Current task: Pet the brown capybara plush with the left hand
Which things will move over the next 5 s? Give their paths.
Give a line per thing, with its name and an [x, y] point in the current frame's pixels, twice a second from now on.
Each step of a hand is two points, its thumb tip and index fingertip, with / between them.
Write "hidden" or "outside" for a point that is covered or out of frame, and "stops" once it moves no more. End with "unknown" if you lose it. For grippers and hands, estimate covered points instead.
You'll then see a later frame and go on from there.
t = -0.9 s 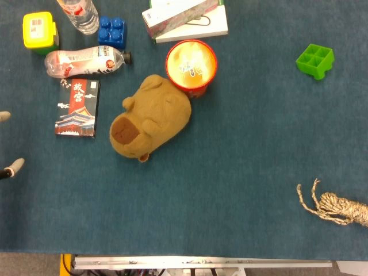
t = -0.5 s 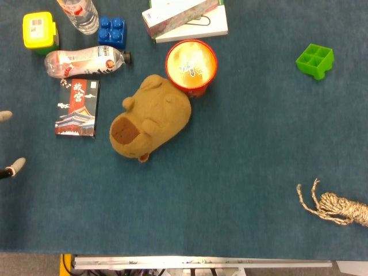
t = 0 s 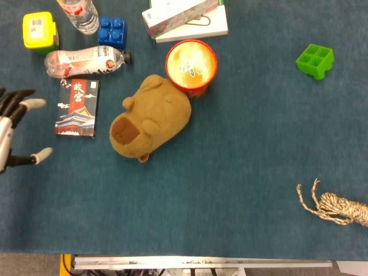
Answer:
brown capybara plush: [151, 118] [151, 118] [151, 118] [151, 118] [151, 118] [151, 118] [152, 120] [152, 119] [155, 121] [158, 123] [158, 124]
left five-fingered robot hand: [51, 150]/[45, 102] [107, 128]/[107, 85] [135, 113]/[138, 74] [151, 114]/[157, 74] [155, 127]/[165, 83] [156, 137]/[166, 91] [154, 145]/[165, 99] [156, 137]/[165, 89] [159, 147]/[170, 100] [162, 154]/[175, 105] [164, 149]/[179, 96]

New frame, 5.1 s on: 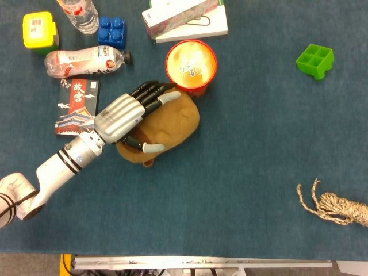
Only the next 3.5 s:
brown capybara plush: [158, 124] [160, 125] [158, 124] [162, 127] [158, 123] [152, 118] stops
left five-fingered robot hand: [164, 147]/[179, 94] [166, 158]/[183, 107] [163, 155]/[179, 103] [167, 161]/[186, 108] [163, 156]/[179, 104] [152, 145]/[164, 91] [134, 135]/[140, 79] [108, 130]/[102, 67]

